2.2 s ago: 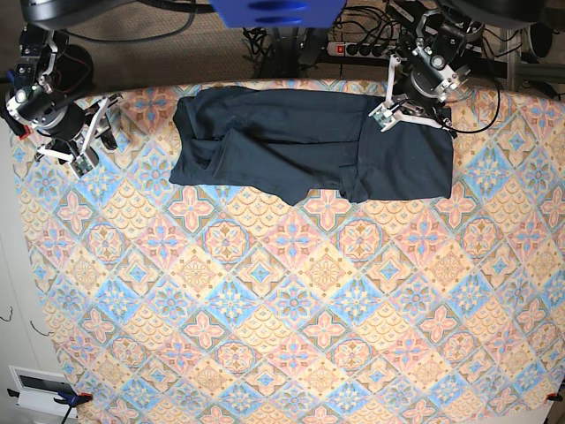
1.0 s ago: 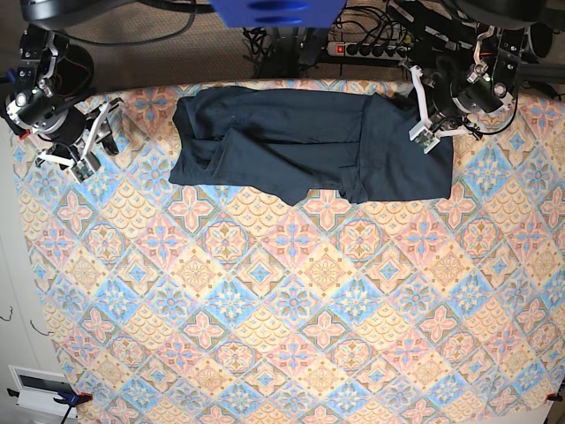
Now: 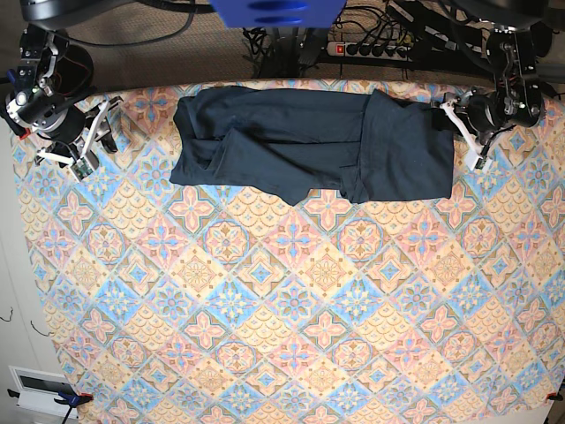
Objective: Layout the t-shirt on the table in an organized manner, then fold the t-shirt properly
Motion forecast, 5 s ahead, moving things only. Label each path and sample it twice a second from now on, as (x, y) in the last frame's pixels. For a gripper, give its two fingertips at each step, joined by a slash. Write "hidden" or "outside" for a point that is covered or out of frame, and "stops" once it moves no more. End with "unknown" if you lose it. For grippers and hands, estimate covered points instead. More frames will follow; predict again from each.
dark navy t-shirt: (316, 144) (316, 144) (316, 144) (316, 144) (316, 144) (316, 144) (319, 144) (314, 150) (306, 159) (307, 166) (319, 166)
robot's left gripper: (455, 121)/(437, 117) (475, 123)/(457, 118) (475, 151)/(458, 148) (457, 145)/(441, 144) (455, 144)/(440, 143) (455, 143)/(440, 143) (455, 143)/(440, 143) (455, 144)/(440, 143) (450, 148)/(438, 147) (401, 149)/(401, 149) (381, 150)/(380, 150)
robot's right gripper: (111, 142)/(96, 152) (114, 141)/(99, 151) (146, 127)/(132, 139) (165, 150)/(145, 166) (187, 137)/(168, 147) (210, 134)/(193, 140) (231, 129)/(219, 133) (193, 157)/(191, 157) (161, 190)/(159, 191) (237, 178)/(235, 180) (294, 171)/(292, 173)

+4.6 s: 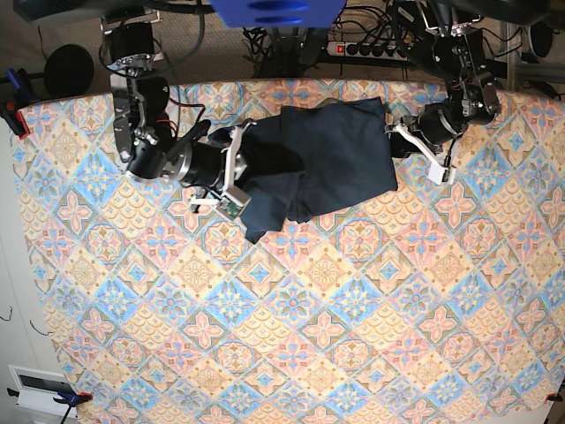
robot's left gripper: (395, 148)/(395, 148) (381, 150)/(380, 150) (381, 152)/(380, 152) (381, 155)/(380, 155) (377, 161)/(376, 161) (385, 171)/(384, 170) (354, 195)/(353, 195) (377, 208)/(376, 209) (392, 201)/(376, 201) (364, 186)/(345, 182) (367, 182)/(347, 173)
robot's right gripper: (258, 175)/(257, 177) (299, 178)/(297, 180) (324, 150)/(324, 153) (337, 158)/(336, 179) (298, 166)/(292, 185) (240, 206)/(226, 220) (272, 188)/(261, 204) (293, 133)/(289, 152) (278, 146)/(273, 164) (261, 157)/(253, 175) (244, 173)/(234, 190)

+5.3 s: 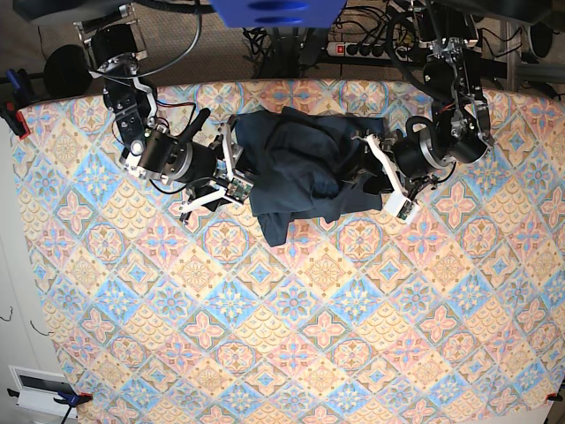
robot's left gripper: (367, 180)/(347, 168) (364, 217)/(363, 216) (365, 216)/(364, 216) (364, 217)/(363, 217) (400, 216)/(379, 216) (360, 156)/(340, 146) (341, 142)/(321, 132) (368, 158)/(366, 157) (381, 144)/(374, 142) (415, 149)/(399, 145) (352, 126)/(352, 126)
robot's right gripper: (244, 172)/(235, 189) (253, 162)/(247, 174) (277, 180)/(274, 187) (309, 143)/(307, 150) (328, 157)/(327, 164) (268, 196)/(265, 203) (266, 197)/(262, 204) (264, 193)/(260, 200) (265, 192)/(261, 199) (265, 192)/(261, 199) (247, 235)/(247, 235)

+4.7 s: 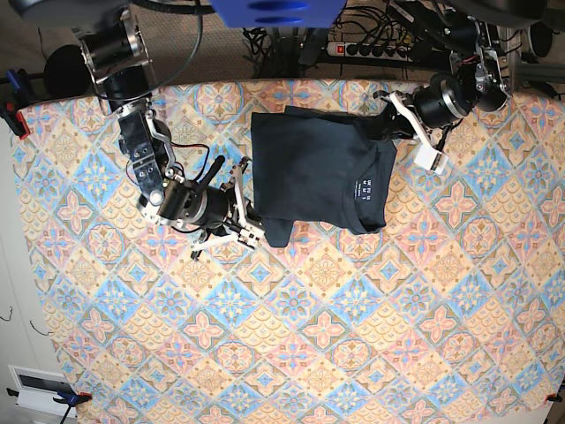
dark navy t-shirt: (320, 170) (320, 170) (323, 178) (325, 185) (327, 190) (328, 194) (291, 189) (261, 186) (266, 187) (265, 187) (253, 194)
robot's left gripper: (372, 130)/(372, 130) (349, 131)/(348, 131) (344, 126)/(344, 126) (367, 172)/(366, 172) (414, 165)/(414, 165) (394, 188)/(393, 188) (348, 220)/(348, 220) (314, 221)/(314, 221) (383, 199)/(383, 199) (387, 187)/(386, 188) (388, 188)/(388, 188)
robot's right gripper: (252, 207)/(250, 209) (277, 235)/(277, 235) (258, 222)/(257, 222) (240, 187)/(240, 187) (241, 185)/(241, 185) (234, 206)/(234, 206) (208, 222)/(208, 222) (205, 215)/(205, 215) (277, 167)/(277, 167) (302, 151)/(302, 151) (294, 160)/(294, 160)

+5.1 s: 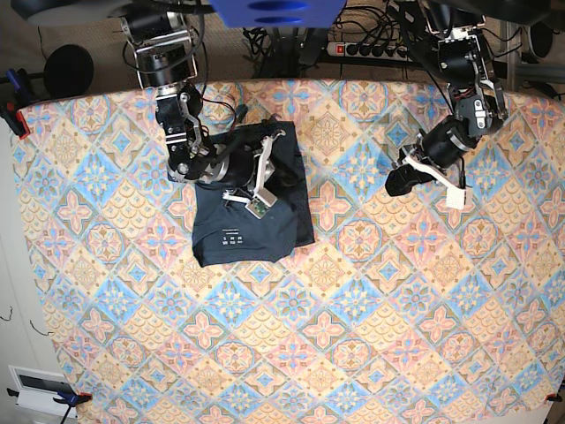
dark navy t-shirt: (250, 195) (179, 216) (171, 216) (168, 216) (172, 217) stops
robot's left gripper: (387, 184)/(387, 184) (388, 186)/(387, 186) (388, 186)/(388, 186) (387, 181)/(387, 181) (387, 182)/(387, 182) (387, 178)/(387, 178) (387, 176)/(387, 176) (385, 173)/(385, 173) (388, 145)/(387, 145) (424, 99)/(424, 99) (440, 22)/(440, 22)
robot's right gripper: (282, 169)/(282, 169) (213, 197)/(213, 197) (196, 201)/(196, 201) (165, 255)/(165, 255) (205, 224)/(204, 224) (210, 239)/(210, 239) (164, 218)/(164, 218) (147, 196)/(147, 196) (108, 194)/(108, 194) (89, 115)/(89, 115) (86, 36)/(86, 36)

